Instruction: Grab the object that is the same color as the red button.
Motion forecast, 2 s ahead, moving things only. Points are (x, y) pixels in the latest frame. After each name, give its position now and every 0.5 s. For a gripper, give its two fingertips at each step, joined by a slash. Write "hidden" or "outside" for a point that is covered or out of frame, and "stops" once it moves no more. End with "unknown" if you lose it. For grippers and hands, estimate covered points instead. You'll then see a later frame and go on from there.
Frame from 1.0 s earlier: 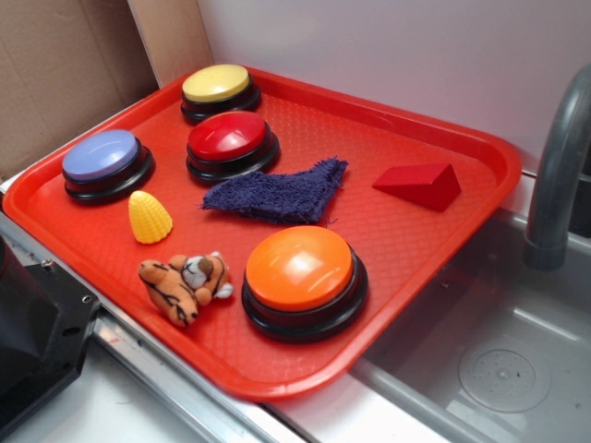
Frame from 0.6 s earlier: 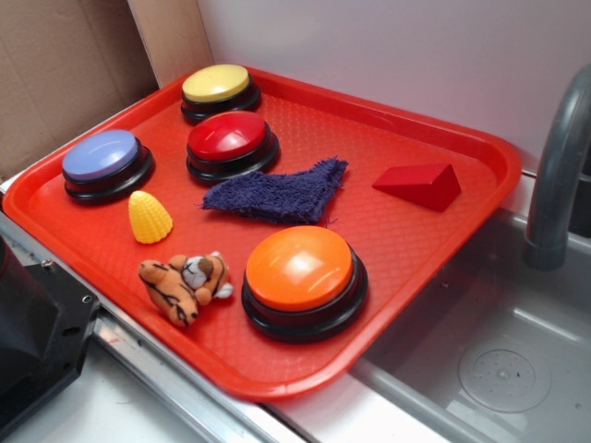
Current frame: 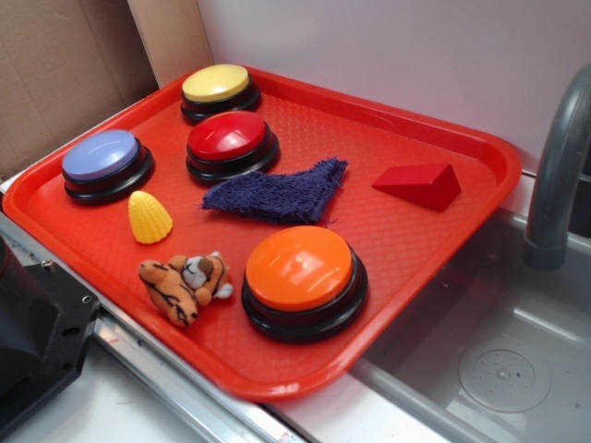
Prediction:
robot's right gripper: outside (393, 12)/(357, 58) (421, 100)/(372, 140) (428, 143)/(384, 184) (454, 180)/(413, 217)

